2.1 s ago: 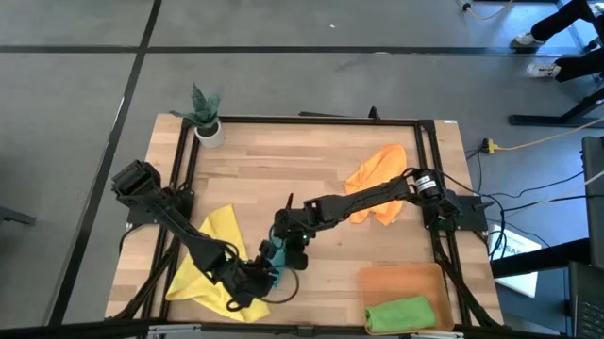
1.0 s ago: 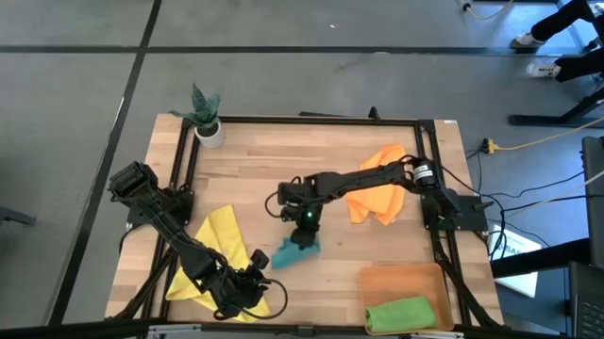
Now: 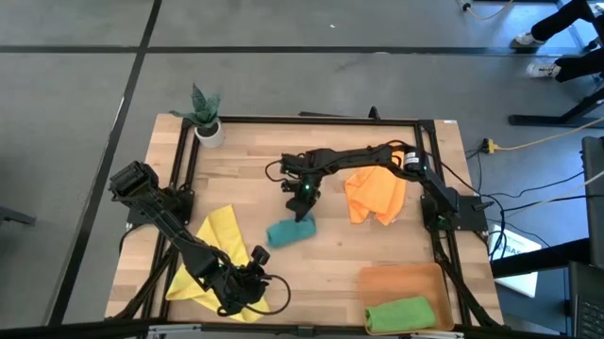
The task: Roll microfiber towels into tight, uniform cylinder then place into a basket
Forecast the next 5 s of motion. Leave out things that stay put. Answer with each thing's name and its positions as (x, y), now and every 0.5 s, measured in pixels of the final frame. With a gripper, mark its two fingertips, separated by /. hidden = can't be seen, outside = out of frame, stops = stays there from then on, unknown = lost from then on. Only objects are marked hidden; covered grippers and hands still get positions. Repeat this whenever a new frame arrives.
teal microfiber towel: (291, 231) (289, 219) (286, 219) (286, 217) (284, 212) stops
robot's left gripper: (271, 280)/(268, 284) (270, 279)/(268, 283) (269, 278)/(267, 282) (269, 278)/(267, 282) (268, 277)/(266, 281) (258, 266)/(256, 270) (246, 258)/(246, 262) (245, 258)/(245, 263) (252, 254)/(253, 258) (262, 236)/(263, 240) (263, 231)/(263, 234)
robot's right gripper: (297, 223)/(297, 223) (297, 213)/(297, 213) (293, 212)/(293, 210) (291, 211)/(294, 207) (284, 201)/(287, 198) (296, 181)/(299, 176) (313, 189)/(315, 182) (318, 224)/(319, 215) (327, 238)/(329, 230) (312, 243)/(311, 236) (302, 238)/(300, 226)

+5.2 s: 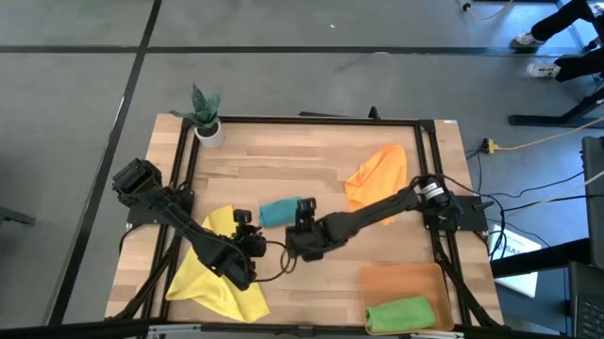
teal microfiber towel: (284, 212) (284, 212) (284, 212) (284, 212) (290, 209) (301, 213) (325, 236) (358, 273) (388, 290) (393, 292) (393, 293)
robot's left gripper: (261, 228)/(261, 232) (259, 228)/(259, 232) (259, 227)/(259, 231) (259, 227)/(259, 231) (259, 227)/(259, 231) (258, 229)/(258, 233) (258, 232)/(258, 236) (272, 249)/(272, 253) (278, 267)/(278, 272) (279, 271)/(278, 275) (279, 281)/(277, 286)
robot's right gripper: (299, 231)/(298, 217) (296, 224)/(293, 208) (296, 217)/(294, 202) (297, 215)/(297, 207) (298, 211)/(298, 209) (308, 213)/(308, 211) (336, 231)/(336, 230) (372, 276)/(372, 275) (405, 296)/(405, 295) stops

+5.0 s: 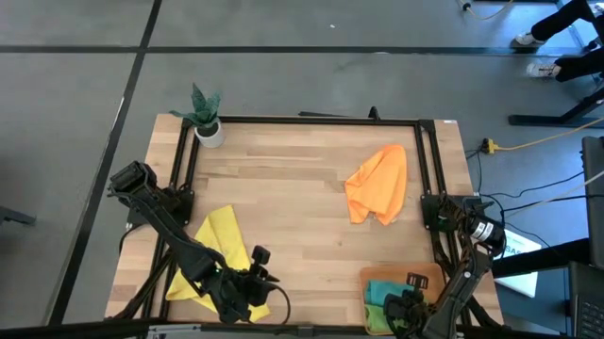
yellow microfiber towel: (218, 269) (218, 269) (218, 269) (218, 269) (218, 269) (218, 269) (230, 259) (253, 238) stops
robot's left gripper: (279, 281)/(277, 286) (279, 281)/(277, 286) (279, 281)/(277, 286) (264, 269)/(264, 273) (242, 272)/(243, 277) (243, 270)/(243, 274) (248, 261)/(249, 265) (278, 224)/(278, 228) (261, 234)/(260, 238) (251, 237)/(250, 241) (247, 231)/(247, 235)
robot's right gripper: (406, 300)/(406, 296) (405, 301)/(407, 289) (406, 301)/(409, 287) (362, 296)/(366, 281) (346, 278)/(351, 263) (338, 283)/(341, 268) (334, 276)/(337, 262) stops

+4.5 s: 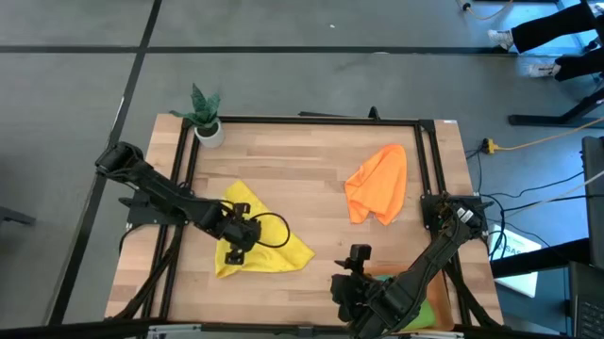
robot's left gripper: (251, 237)/(250, 241) (247, 231)/(247, 235) (246, 229)/(245, 233) (248, 235)/(248, 239) (250, 242)/(250, 242) (244, 273)/(244, 273) (244, 277)/(244, 277) (244, 277)/(244, 277) (245, 274)/(245, 274) (238, 265)/(238, 265) (231, 257)/(231, 257)
robot's right gripper: (333, 276)/(336, 262) (333, 276)/(336, 262) (333, 276)/(336, 262) (333, 276)/(336, 262) (332, 276)/(335, 261) (319, 275)/(320, 260) (281, 288)/(279, 273) (271, 278)/(269, 265) (291, 271)/(288, 259) (299, 266)/(296, 254) (299, 256)/(297, 248)

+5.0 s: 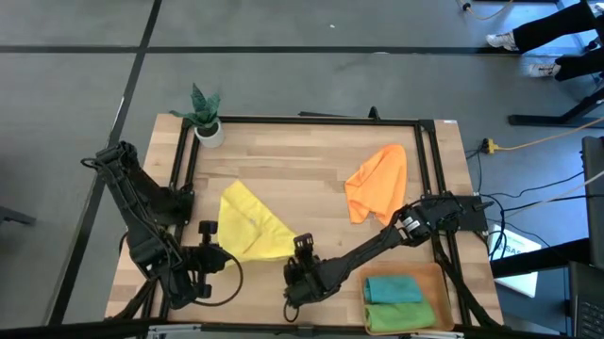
yellow microfiber towel: (256, 229) (263, 231) (275, 223) (287, 203) (290, 185) (290, 164) (294, 144) (313, 173) (322, 200) stops
robot's left gripper: (231, 257)/(231, 257) (233, 254)/(233, 254) (252, 213)/(252, 213) (252, 184)/(252, 184) (252, 167)/(252, 167) (246, 138)/(246, 138) (241, 115)/(241, 115) (252, 161)/(252, 161) (265, 213)/(265, 213) (277, 240)/(277, 240) (298, 231)/(298, 236)
robot's right gripper: (299, 256)/(297, 248) (304, 247)/(304, 247) (311, 224)/(311, 224) (325, 182)/(325, 182) (326, 162)/(326, 162) (327, 141)/(327, 141) (332, 114)/(333, 114) (329, 158)/(330, 157) (329, 163)/(329, 163) stops

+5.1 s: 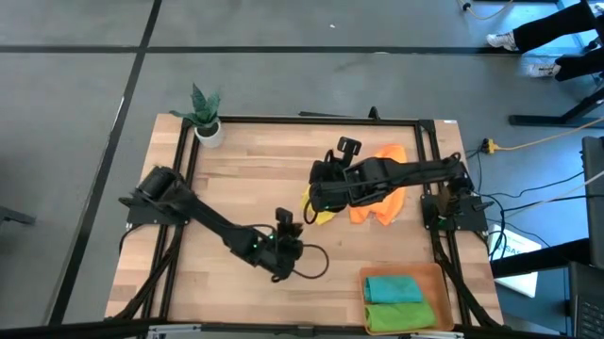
yellow microfiber towel: (321, 201) (311, 191) (307, 188) (304, 184) (304, 186) (304, 185) (304, 182) (303, 178) stops
robot's left gripper: (303, 225)/(303, 229) (305, 210)/(306, 214) (298, 205)/(299, 208) (295, 203)/(297, 205) (295, 211)/(296, 213) (292, 227)/(293, 230) (300, 213)/(301, 216) (303, 198)/(304, 201) (301, 188)/(303, 191) (299, 181)/(300, 184) (298, 186)/(298, 186)
robot's right gripper: (325, 164)/(325, 163) (316, 160)/(316, 159) (313, 154)/(313, 153) (313, 153)/(314, 152) (314, 155)/(314, 154) (314, 155)/(314, 154) (307, 153)/(307, 152) stops

